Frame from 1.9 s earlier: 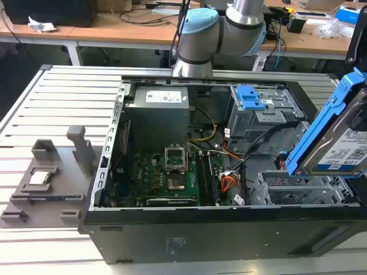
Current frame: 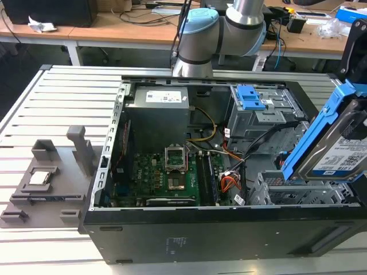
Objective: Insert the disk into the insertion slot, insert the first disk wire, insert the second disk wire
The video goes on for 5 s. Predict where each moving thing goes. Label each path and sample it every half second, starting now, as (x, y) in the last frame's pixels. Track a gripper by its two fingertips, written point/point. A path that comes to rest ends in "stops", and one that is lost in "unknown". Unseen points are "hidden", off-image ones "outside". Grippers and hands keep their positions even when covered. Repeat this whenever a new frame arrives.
hard disk in blue caddy: (350, 138) (348, 140) (346, 142) (344, 145) (343, 146) (341, 148) (339, 150) (338, 151) (336, 153) (335, 154) (334, 156)
gripper: (340, 117)/(352, 133) (339, 118)/(351, 134) (338, 120)/(350, 136) (336, 122)/(347, 138) (334, 125)/(346, 140) (333, 126)/(344, 142) (332, 128)/(343, 144) (331, 130)/(341, 146) (329, 132)/(340, 148) (328, 133)/(339, 149) (327, 134)/(338, 150)

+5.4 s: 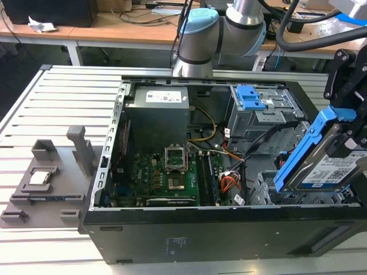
hard disk in blue caddy: (333, 156) (330, 154) (326, 151) (322, 148) (319, 145) (317, 147) (316, 148) (315, 150) (313, 152) (311, 155) (309, 158)
gripper: (327, 136)/(337, 151) (325, 134)/(335, 149) (318, 127)/(328, 142) (313, 124)/(322, 139) (312, 126)/(321, 140) (311, 128)/(320, 142) (310, 130)/(318, 144) (309, 132)/(317, 146) (307, 134)/(315, 148) (306, 136)/(314, 151) (304, 140)/(311, 154)

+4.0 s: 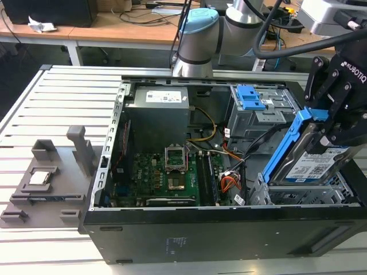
hard disk in blue caddy: (313, 152) (311, 155) (309, 158) (308, 160) (306, 163) (306, 163) (298, 178) (290, 193) stops
gripper: (307, 134)/(315, 148) (306, 136)/(314, 151) (304, 140)/(311, 154) (302, 143)/(309, 157) (300, 145)/(307, 159) (300, 146)/(307, 160) (299, 144)/(308, 161) (299, 144)/(308, 162) (302, 150)/(305, 156) stops

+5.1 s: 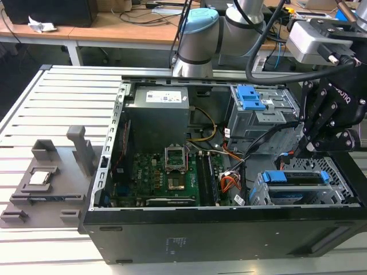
gripper: (303, 153)/(303, 153) (303, 153)/(303, 153) (310, 153)/(310, 153) (311, 154)/(311, 154) (311, 155)/(311, 155) (310, 156)/(310, 157) (309, 158)/(309, 158) (310, 160)/(310, 161) (310, 164)/(310, 164) stops

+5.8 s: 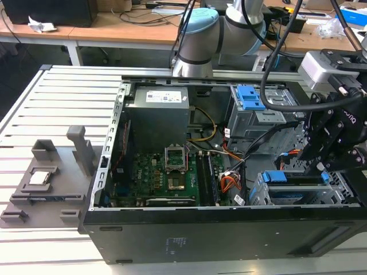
gripper: (308, 159)/(313, 169) (307, 158)/(315, 171) (306, 159)/(317, 172) (306, 159)/(317, 172) (305, 158)/(317, 171) (303, 152)/(314, 164) (301, 146)/(312, 157) (300, 142)/(311, 153) (300, 141)/(311, 152) (302, 140)/(313, 151) (308, 141)/(319, 152)

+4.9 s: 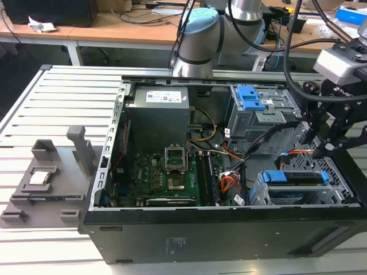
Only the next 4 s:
gripper: (307, 141)/(318, 151) (313, 142)/(324, 153) (316, 145)/(328, 155) (316, 148)/(328, 158) (316, 149)/(328, 159) (316, 149)/(328, 159) (320, 153)/(324, 156) (320, 153)/(323, 156) (313, 156)/(316, 159)

